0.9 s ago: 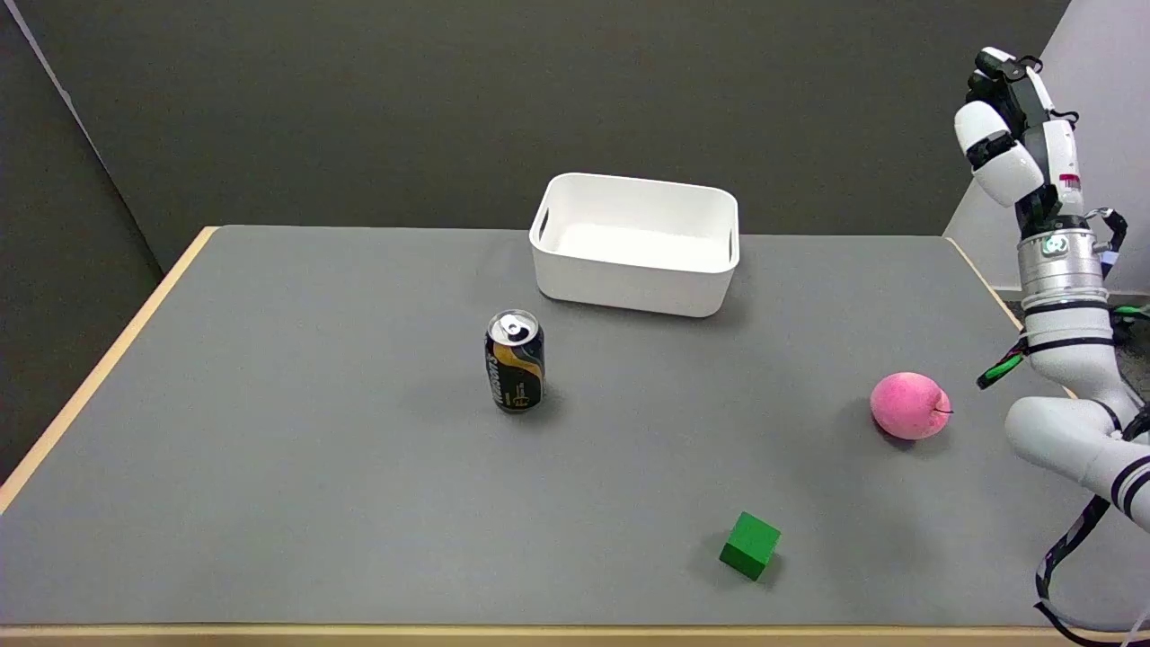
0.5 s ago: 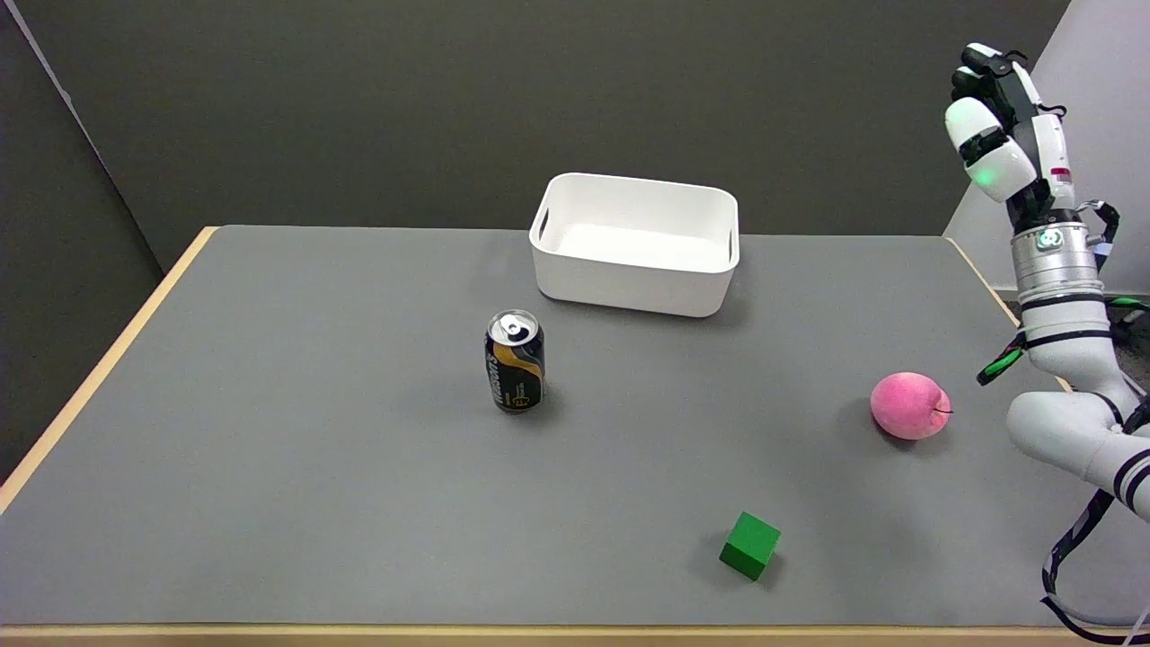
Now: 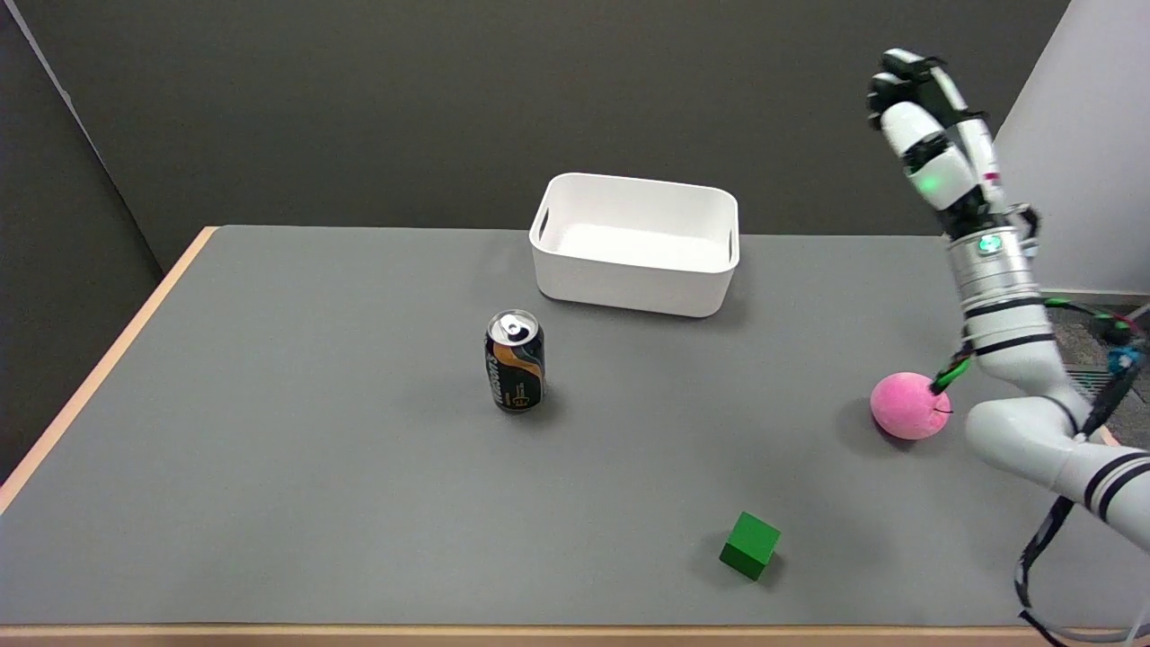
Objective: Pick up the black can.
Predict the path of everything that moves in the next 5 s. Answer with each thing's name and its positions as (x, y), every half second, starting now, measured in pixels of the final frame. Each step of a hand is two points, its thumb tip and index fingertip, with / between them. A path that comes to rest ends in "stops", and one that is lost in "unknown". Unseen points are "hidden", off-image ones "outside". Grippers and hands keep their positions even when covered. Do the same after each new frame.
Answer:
robot hand: (889, 110)/(886, 56) (760, 155)/(739, 93) (652, 196)/(621, 137) (585, 214)/(564, 166) (560, 240)/(545, 204) (548, 265)/(537, 232) (538, 286)/(531, 256) (535, 305)/(529, 270) (527, 318)/(524, 282) (511, 324)/(512, 290) (494, 329)/(500, 298)

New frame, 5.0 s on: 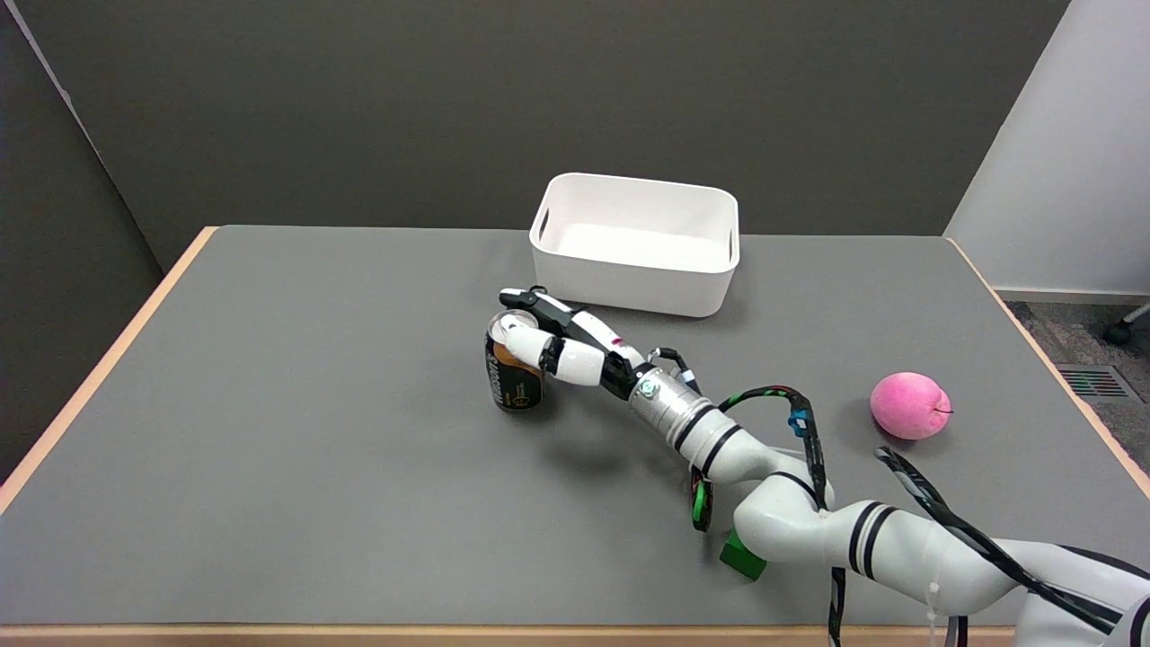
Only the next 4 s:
black can: (516, 361) (514, 361) (513, 361) (512, 361) (512, 361) (510, 361) (507, 347) (502, 290) (498, 237)
robot hand: (494, 329)/(500, 298) (496, 350)/(497, 305) (499, 371)/(494, 312) (501, 378)/(492, 316) (503, 377)/(492, 319) (501, 376)/(490, 324) (494, 363)/(491, 310) (483, 314)/(492, 245) (476, 270)/(489, 187)

